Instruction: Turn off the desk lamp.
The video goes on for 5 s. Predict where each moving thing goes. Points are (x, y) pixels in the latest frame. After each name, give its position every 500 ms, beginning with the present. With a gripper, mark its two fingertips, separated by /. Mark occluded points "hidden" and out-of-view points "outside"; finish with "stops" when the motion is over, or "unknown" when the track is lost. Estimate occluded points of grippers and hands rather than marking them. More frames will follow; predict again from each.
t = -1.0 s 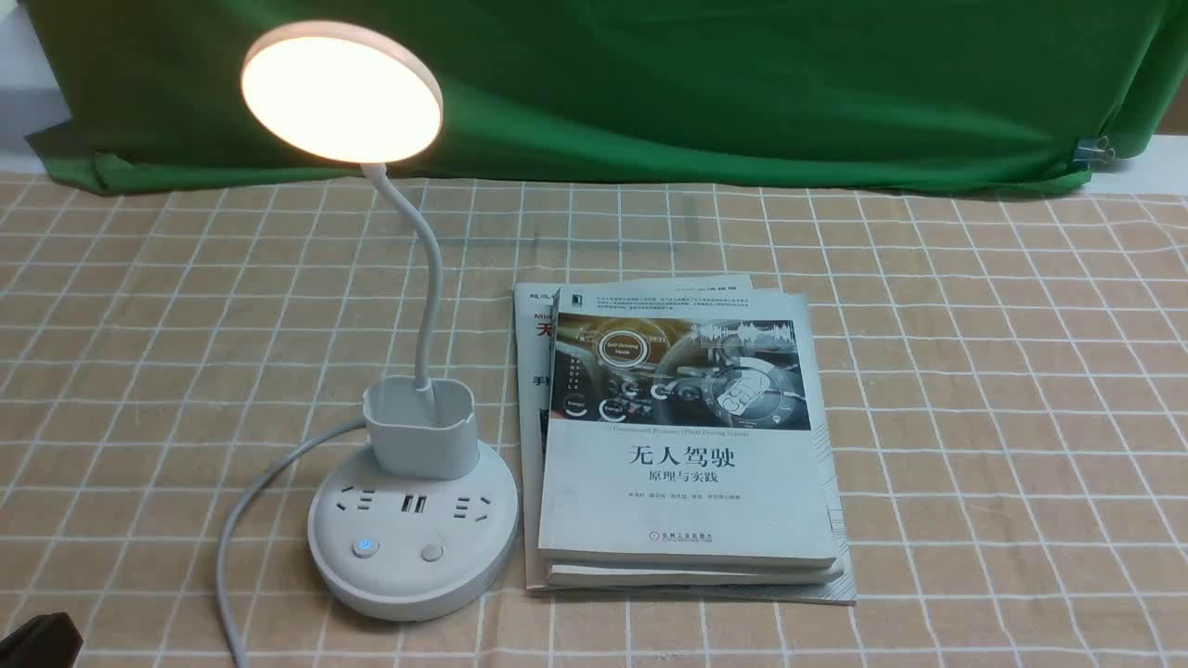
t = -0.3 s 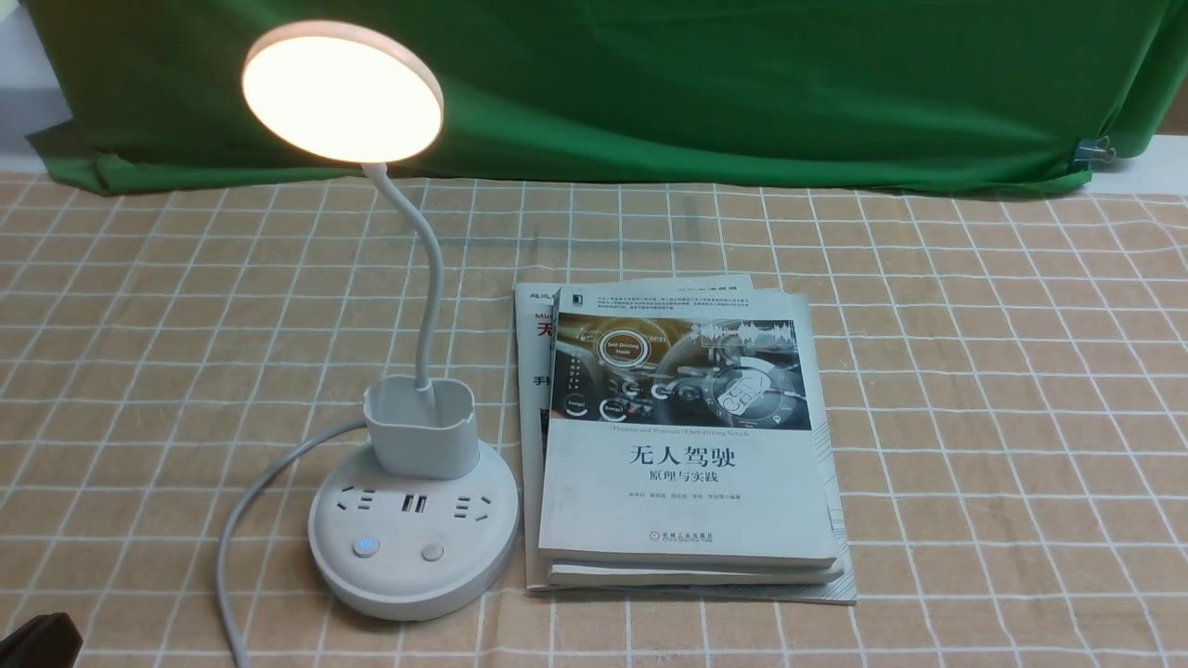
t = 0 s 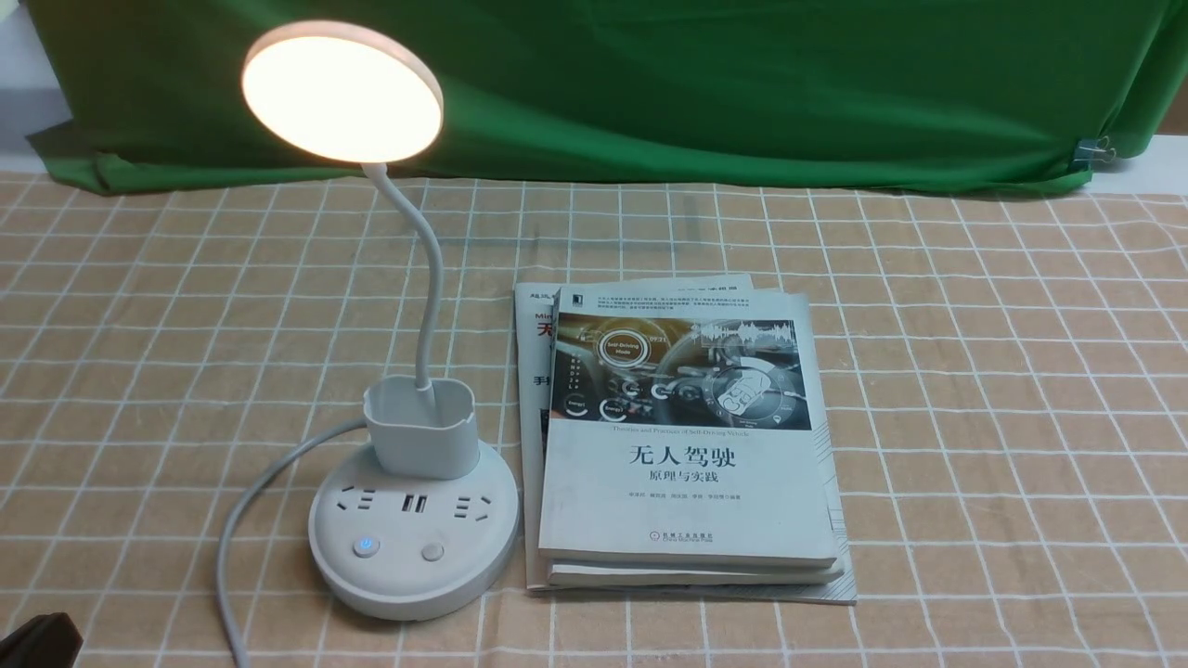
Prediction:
robot's left gripper: (34, 647)/(35, 647) (10, 574)/(11, 574) outside (193, 570)/(193, 570) (448, 553)/(449, 553) (429, 557)/(430, 558) (436, 563)/(437, 563) (434, 571)/(435, 572) (430, 555)/(431, 556) (438, 574)/(439, 574) (432, 549)/(433, 550)

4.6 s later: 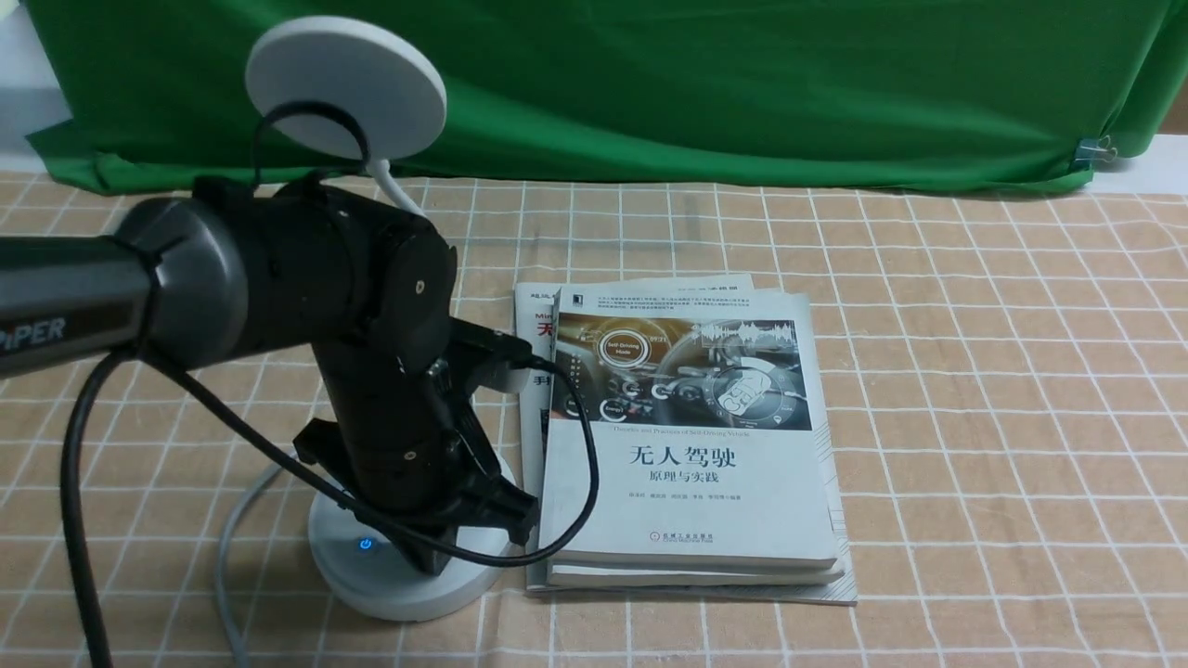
robot's left gripper: (439, 573)/(439, 573) (429, 548)/(429, 548) (437, 552)/(438, 553) (436, 571)/(437, 571) (417, 528)/(418, 528) (314, 511)/(314, 511) (241, 628)/(241, 628) (225, 636)/(226, 636) (31, 625)/(32, 625) (23, 646)/(24, 646) (22, 646)/(23, 646)

